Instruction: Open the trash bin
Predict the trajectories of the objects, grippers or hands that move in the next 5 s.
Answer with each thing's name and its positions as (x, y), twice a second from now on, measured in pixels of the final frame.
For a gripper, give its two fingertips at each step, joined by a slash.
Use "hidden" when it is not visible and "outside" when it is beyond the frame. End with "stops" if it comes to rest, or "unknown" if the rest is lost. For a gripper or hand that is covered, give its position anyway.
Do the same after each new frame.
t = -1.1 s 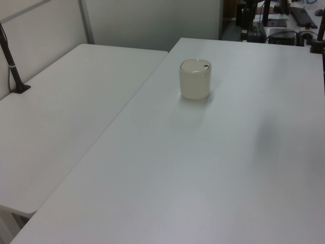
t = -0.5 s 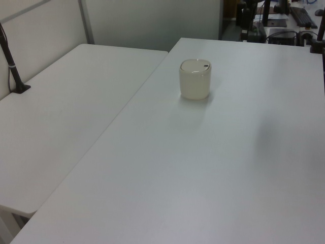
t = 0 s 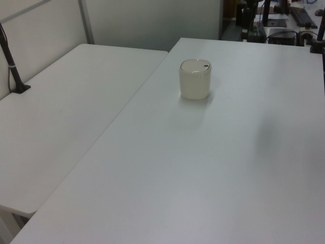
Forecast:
cream trash bin lid: (194, 66) (194, 66) (194, 66) (194, 66) (194, 66) (194, 66) (194, 66) (194, 64) (194, 60) (186, 54) (186, 54)
gripper: (249, 30)/(244, 39) (247, 29)/(241, 38) (227, 36)/(221, 40) (204, 44)/(204, 44) (199, 55)/(199, 55) (199, 59)/(199, 60) (201, 62)/(201, 62) (203, 64)/(203, 65) (205, 52)/(205, 53) (215, 45)/(215, 45) (229, 42)/(225, 43)

